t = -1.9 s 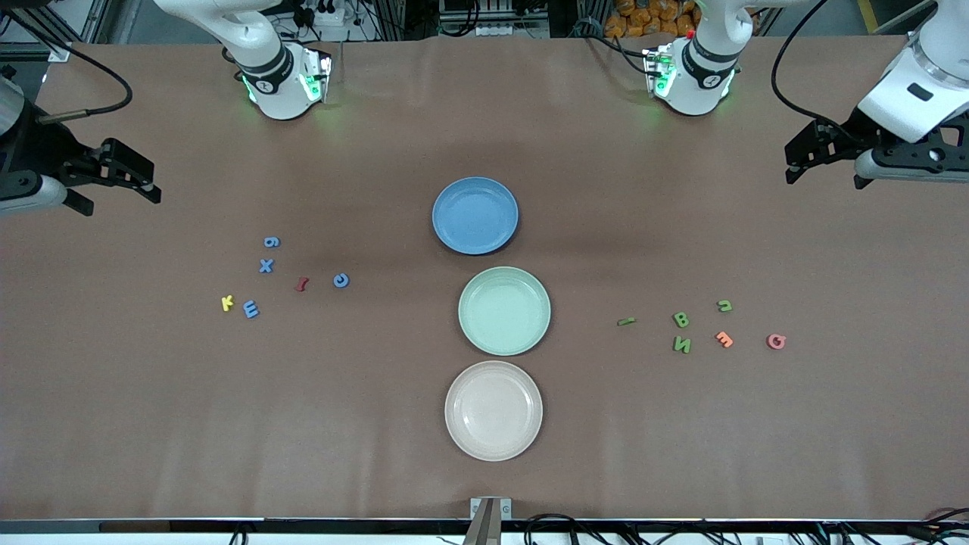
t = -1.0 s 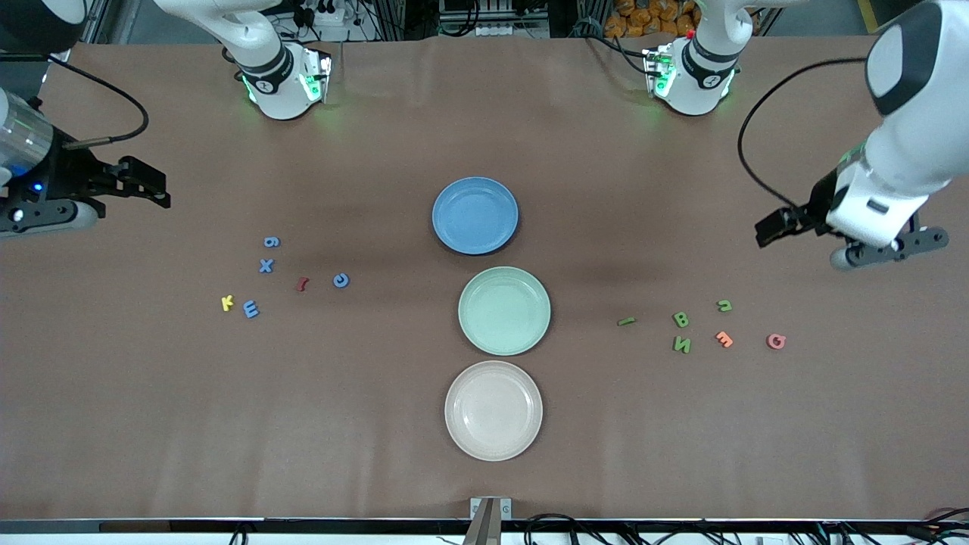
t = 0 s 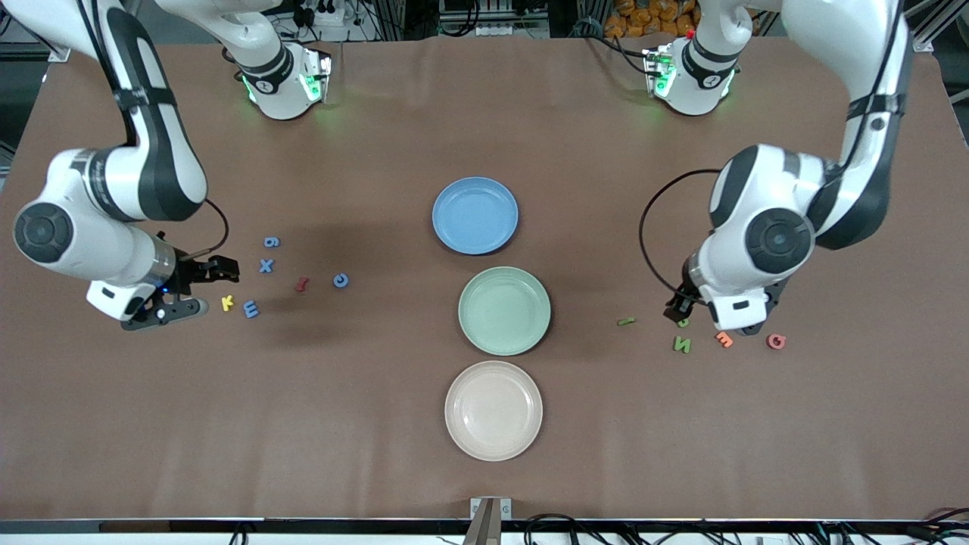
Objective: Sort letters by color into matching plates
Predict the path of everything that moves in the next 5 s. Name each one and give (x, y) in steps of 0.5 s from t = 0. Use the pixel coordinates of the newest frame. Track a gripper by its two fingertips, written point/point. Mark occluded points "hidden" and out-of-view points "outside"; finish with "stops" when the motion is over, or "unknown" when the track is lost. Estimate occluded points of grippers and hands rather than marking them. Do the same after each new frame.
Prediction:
robot's left gripper: (673, 306)/(697, 265) (652, 344)/(659, 301) (639, 352)/(643, 311) (628, 341)/(633, 302) (626, 342)/(630, 304) (625, 342)/(628, 303) (625, 341)/(629, 302) (626, 337)/(628, 307) (627, 327)/(627, 322) (628, 336)/(628, 332) (595, 341)/(595, 336)
robot's right gripper: (190, 289)/(234, 277) (201, 305)/(241, 291) (217, 312)/(250, 298) (232, 310)/(261, 297) (238, 314)/(263, 301) (241, 315)/(258, 305) (243, 316)/(253, 311) (261, 310)/(272, 304) (310, 293)/(321, 288) (382, 257)/(393, 254) (444, 211)/(455, 209)

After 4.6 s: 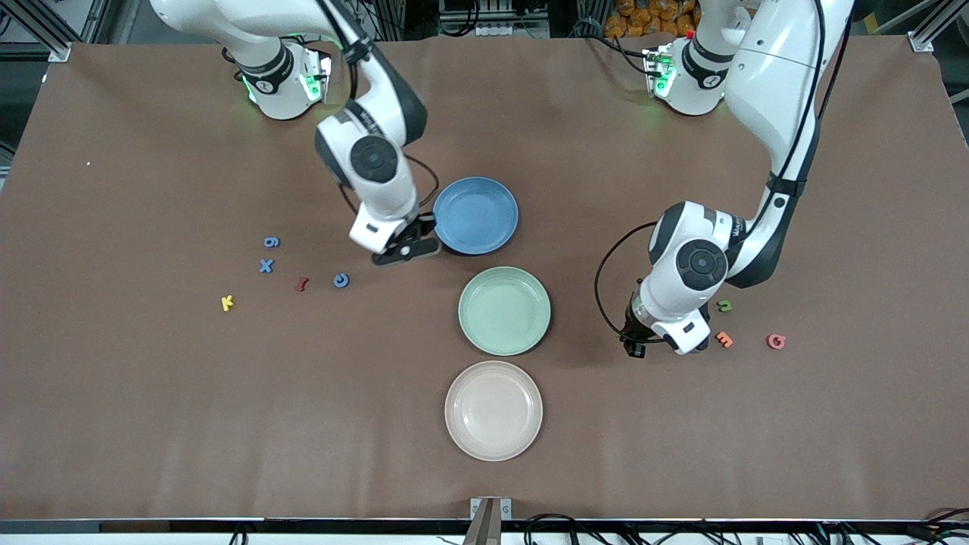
robot's left gripper: (625, 340)/(625, 335) (581, 337)/(581, 333) (537, 324)/(538, 320) (526, 328)/(533, 308) (588, 362)/(599, 323) (648, 364)/(669, 329) (669, 346)/(704, 327) (672, 340)/(712, 332) (662, 338)/(704, 342) (665, 339)/(707, 352) (658, 334)/(697, 352)
robot's right gripper: (401, 245)/(412, 242) (453, 204)/(464, 202) (461, 198)/(472, 197) (454, 199)/(475, 196) (427, 220)/(458, 218) (372, 255)/(404, 252) (323, 278)/(355, 272) (326, 281)/(356, 274) (328, 283)/(357, 276) stops

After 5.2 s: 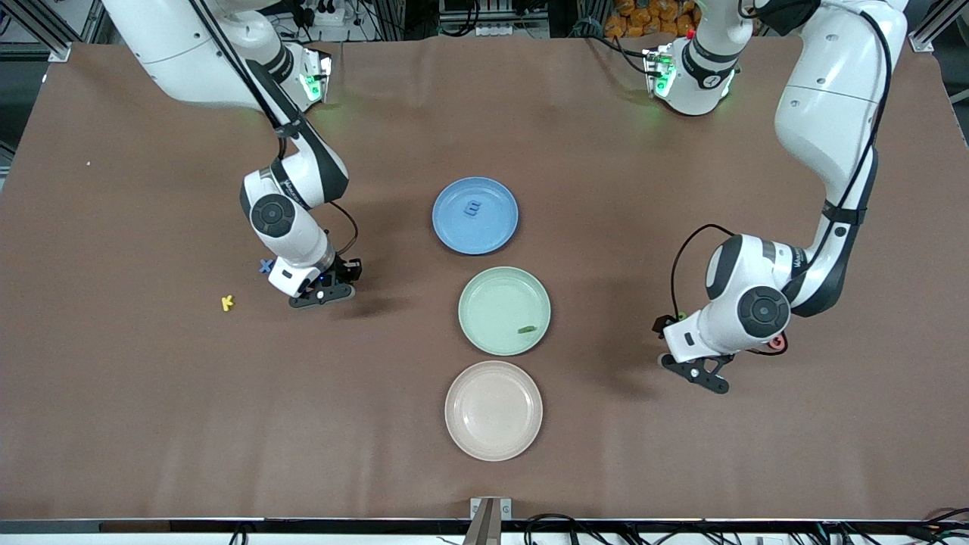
green letter N: hidden hidden hidden hidden hidden (678, 347) hidden hidden hidden (518, 315) (518, 315)
robot's left gripper: (663, 337)/(702, 355) (661, 337)/(698, 355) (660, 337)/(697, 353) (662, 337)/(700, 350) (677, 345)/(693, 349) (671, 350)/(686, 353) (639, 349)/(654, 350) (567, 334)/(582, 333) (524, 324)/(540, 320) (525, 334)/(564, 323) (588, 358)/(624, 339)
robot's right gripper: (336, 288)/(349, 285) (334, 284)/(348, 281) (349, 272)/(363, 270) (415, 233)/(429, 234) (444, 207)/(458, 208) (439, 207)/(464, 209) (379, 225)/(408, 225) (295, 258)/(324, 252) (263, 271)/(292, 267) (245, 277)/(272, 271) (248, 276)/(273, 272)

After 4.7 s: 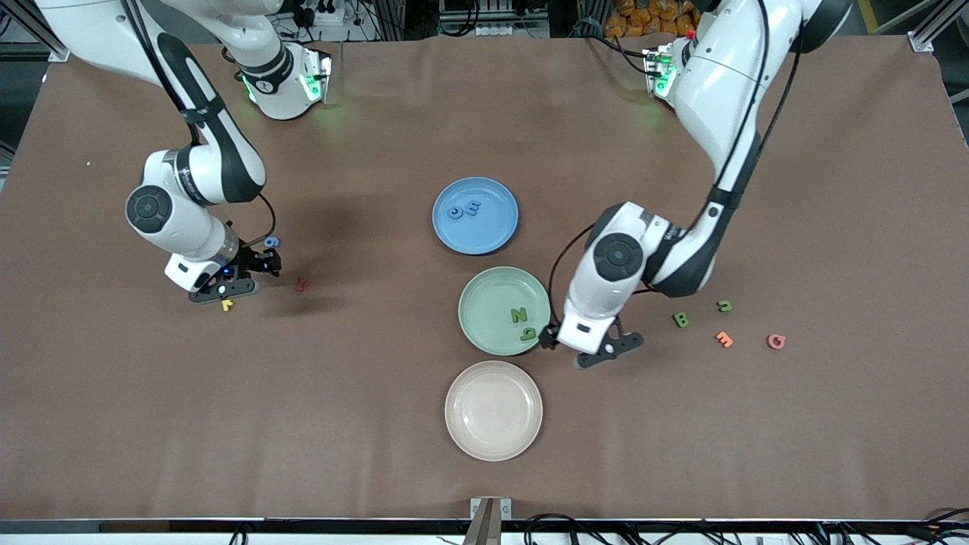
green letter B: (681, 319) hidden hidden hidden (681, 319) hidden hidden hidden hidden hidden (500, 321)
robot's left gripper: (554, 347)/(591, 331) (608, 359)/(642, 337) (638, 334)/(671, 311) (653, 333)/(683, 312) (672, 335)/(701, 313) (667, 333)/(696, 311) (670, 332)/(690, 317) (674, 332)/(683, 325) (645, 350)/(654, 343) (565, 347)/(575, 342) (506, 319)/(517, 315)
robot's right gripper: (250, 278)/(275, 273) (250, 273)/(274, 269) (254, 270)/(276, 267) (258, 272)/(277, 268) (261, 272)/(272, 270) (283, 271)/(294, 269) (349, 252)/(361, 252) (407, 230)/(418, 231) (453, 223)/(464, 225) (461, 227)/(483, 231) (413, 223)/(438, 227)

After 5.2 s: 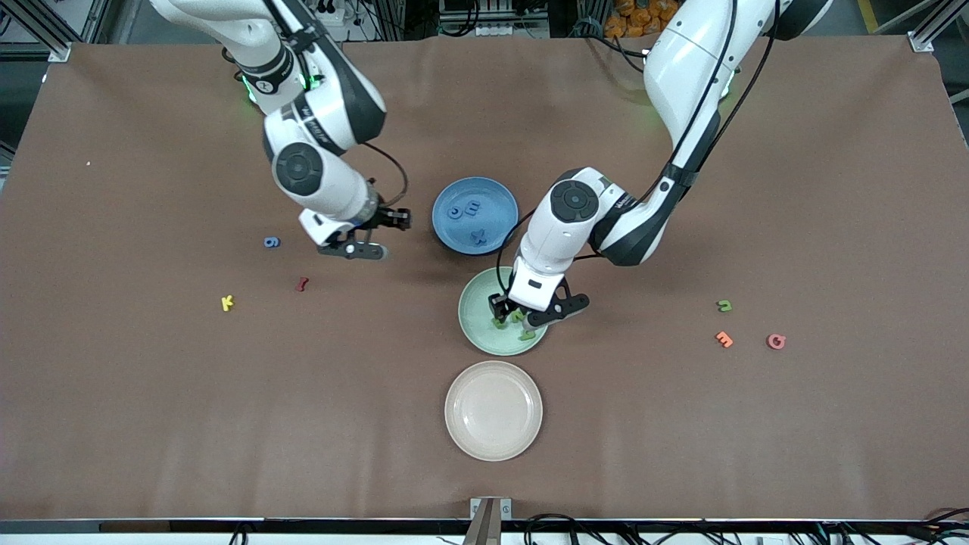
green letter B: (500, 321) (491, 321) (482, 321) stops
robot's left gripper: (501, 320)/(520, 312) (544, 329)/(580, 311) (602, 338)/(640, 322) (644, 327)/(684, 315) (670, 308)/(711, 300) (700, 307)/(740, 302) (704, 307)/(744, 302) (706, 310)/(742, 307) (725, 313)/(738, 312) (713, 314)/(726, 313) (684, 328)/(697, 325)
robot's right gripper: (379, 224)/(405, 226) (293, 243)/(318, 241) (250, 256)/(275, 252) (254, 249)/(278, 245) (258, 249)/(282, 244) (261, 246)/(283, 242) (267, 244)/(281, 242) (270, 245)/(284, 242) (329, 243)/(343, 243) (406, 219)/(420, 221) (470, 208)/(483, 213)

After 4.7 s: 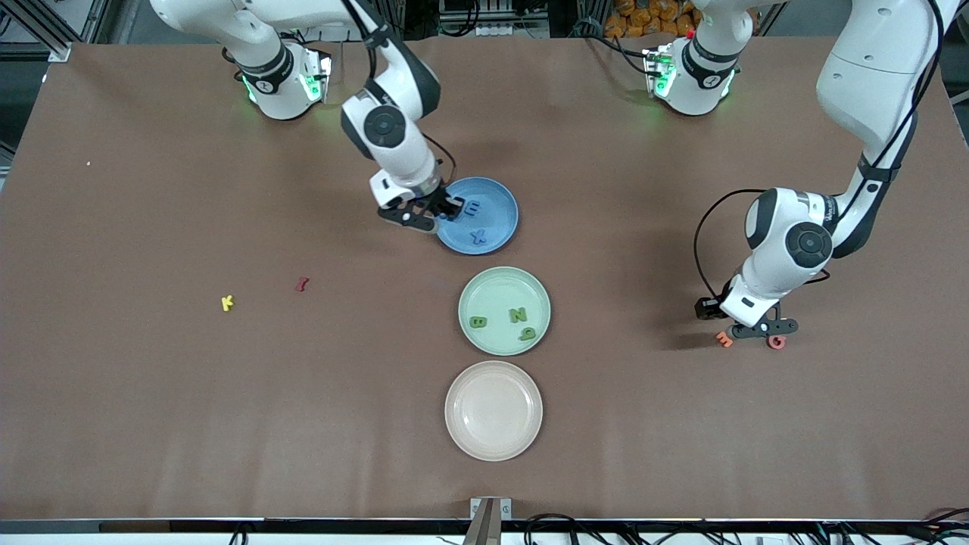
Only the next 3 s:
robot's left gripper: (710, 318)/(723, 316) (651, 329)/(663, 325) (541, 320)/(553, 316) (528, 327)/(549, 318) (625, 356)/(662, 336) (669, 318)/(707, 300) (702, 274)/(744, 263)
robot's right gripper: (438, 214)/(451, 217) (486, 207)/(499, 213) (481, 209)/(504, 219) (445, 207)/(472, 216) (363, 204)/(395, 208) (268, 222)/(307, 218) (168, 228)/(221, 222)

